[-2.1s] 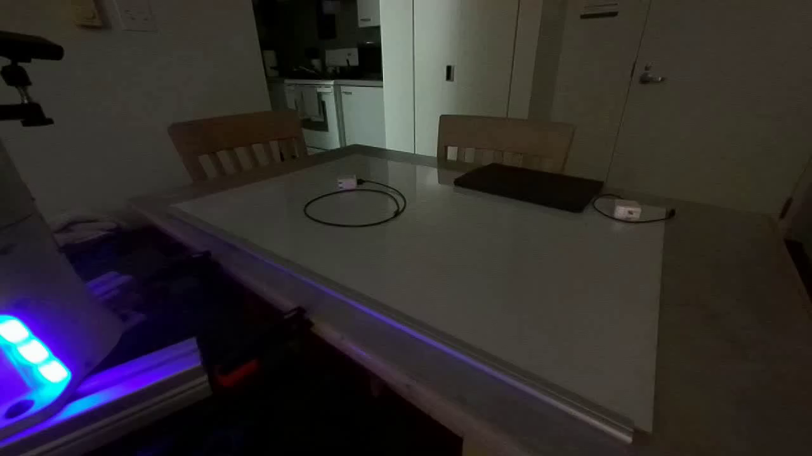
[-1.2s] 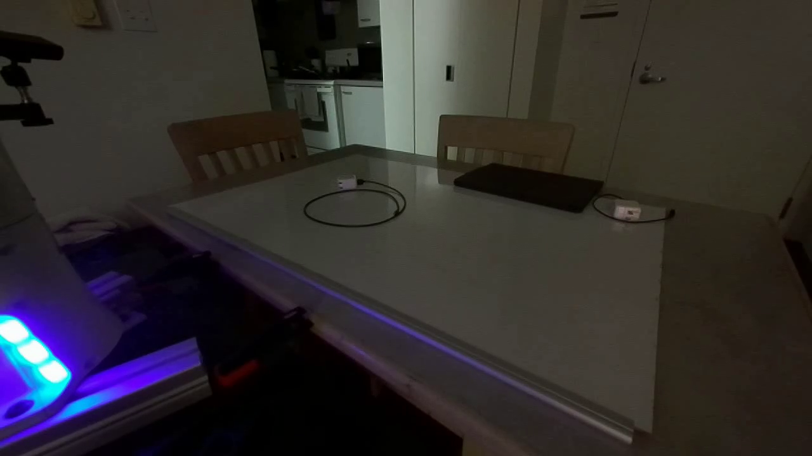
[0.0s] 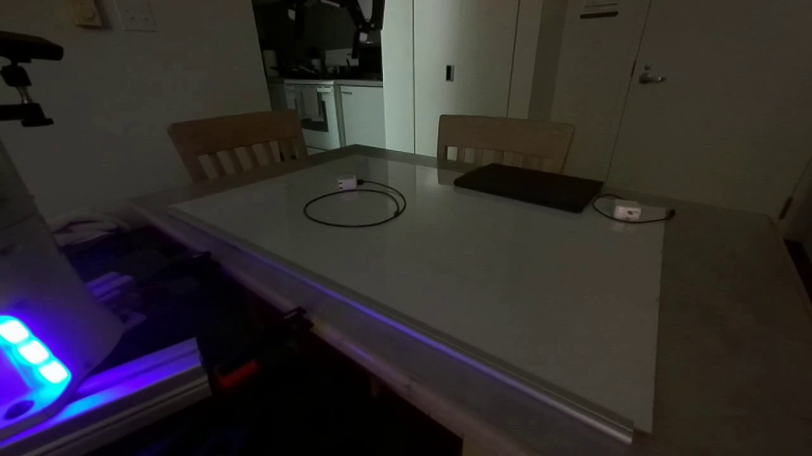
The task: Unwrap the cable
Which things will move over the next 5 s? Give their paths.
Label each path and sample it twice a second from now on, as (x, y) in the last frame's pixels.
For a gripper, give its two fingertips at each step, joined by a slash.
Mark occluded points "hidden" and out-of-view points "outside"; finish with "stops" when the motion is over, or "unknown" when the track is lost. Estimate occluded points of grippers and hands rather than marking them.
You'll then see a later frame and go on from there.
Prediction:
gripper: (356, 58)/(303, 42) (354, 64)/(303, 47) (337, 68)/(291, 50) (326, 104)/(298, 91) (347, 129)/(325, 119) (347, 131)/(330, 121) (347, 137)/(333, 128) (348, 148)/(335, 138) (348, 148)/(335, 138) (358, 154)/(344, 144) (358, 172)/(343, 162)

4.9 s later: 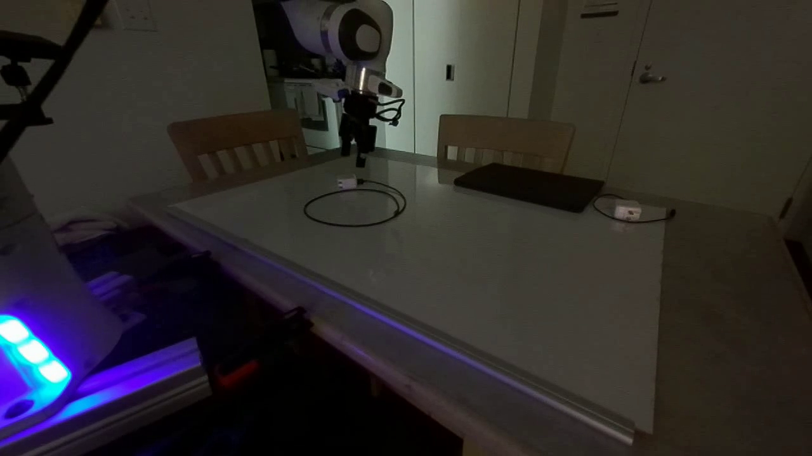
white power adapter: (346, 184) (346, 184) (346, 184) (346, 184) (346, 184) (346, 183) (357, 181) (374, 179) (391, 179) (413, 182) (434, 184)
black cable: (358, 204) (358, 204) (358, 204) (358, 204) (358, 204) (357, 204) (359, 204) (363, 204) (367, 205) (372, 209) (376, 212)
gripper: (360, 167)/(345, 157) (357, 179)/(343, 168) (360, 180)/(347, 169) (356, 182)/(344, 169) (353, 187)/(342, 174) (350, 187)/(344, 179) (358, 186)/(353, 179) (375, 185)/(372, 178) (388, 184)/(388, 177) (414, 188)/(421, 179) (415, 188)/(424, 180)

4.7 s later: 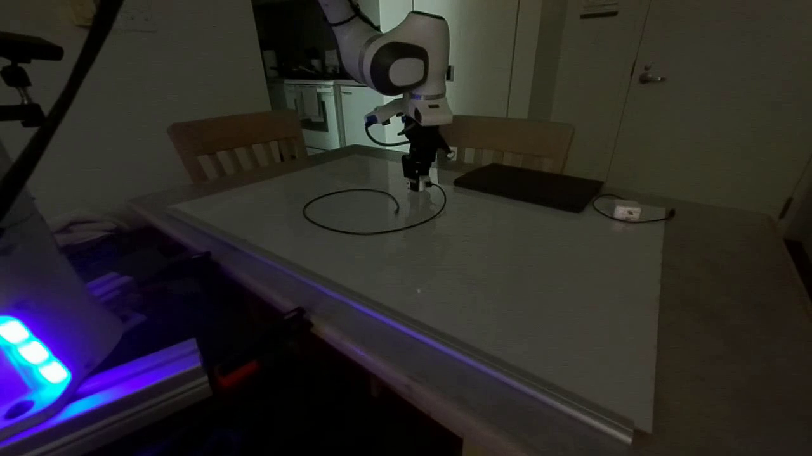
white power adapter: (420, 184) (442, 184) (464, 186) (480, 197) (493, 201) (522, 214) (558, 241) (558, 256) (555, 263) stops
black cable: (374, 210) (377, 212) (380, 215) (383, 218) (385, 219) (392, 221) (402, 227) (396, 231) stops
gripper: (415, 189)/(423, 180) (421, 188)/(433, 179) (454, 190)/(472, 183) (473, 204)/(494, 197) (476, 204)/(498, 198) (515, 214)/(539, 211) (549, 239)/(576, 243) (547, 253)/(566, 266) (541, 261)/(554, 289) (525, 251)/(540, 283) (516, 226)/(537, 251)

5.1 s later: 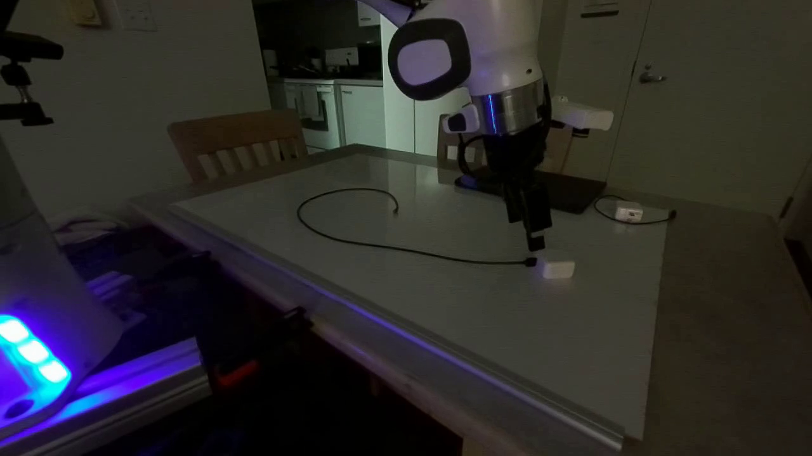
gripper: (515, 222)/(537, 247) (486, 179)/(518, 190) (462, 171)/(499, 179) (428, 183)/(470, 188) (399, 182)/(442, 189) (387, 190)/(430, 195) (383, 190)/(426, 195) (365, 200)/(408, 205) (360, 212)/(403, 213) (364, 209)/(405, 204) (374, 210)/(402, 206)

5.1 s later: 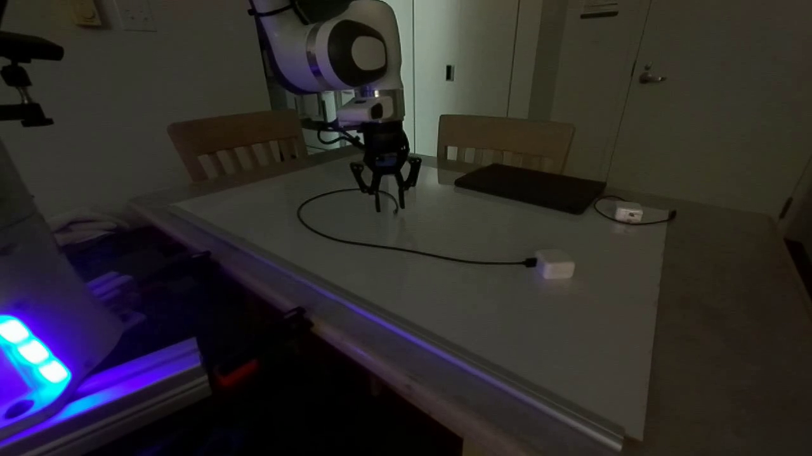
gripper: (379, 210)/(401, 206) (392, 202)/(420, 196) (390, 207)/(426, 201) (381, 209)/(418, 207) (400, 208)/(417, 207) (409, 208)/(412, 208) (395, 203)/(398, 203) (387, 193)/(389, 193) (391, 187)/(393, 186) (386, 158)/(387, 157) (377, 157)/(378, 156)

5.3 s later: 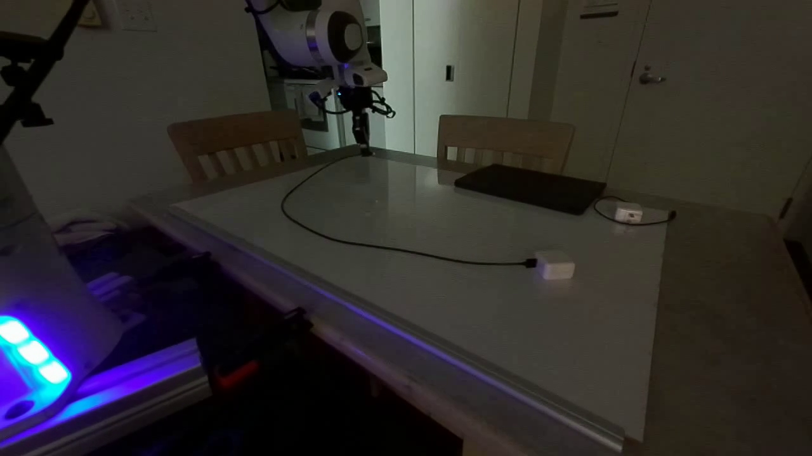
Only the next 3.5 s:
black cable: (382, 223) (380, 224) (377, 224) (375, 224) (374, 225) (370, 226) stops
gripper: (366, 154)/(366, 153) (339, 153)/(338, 152) (335, 152)/(335, 151) (318, 151)/(317, 150) (316, 154)/(314, 153) (293, 155)/(291, 154) (275, 164)/(273, 163) (278, 163)/(276, 162)

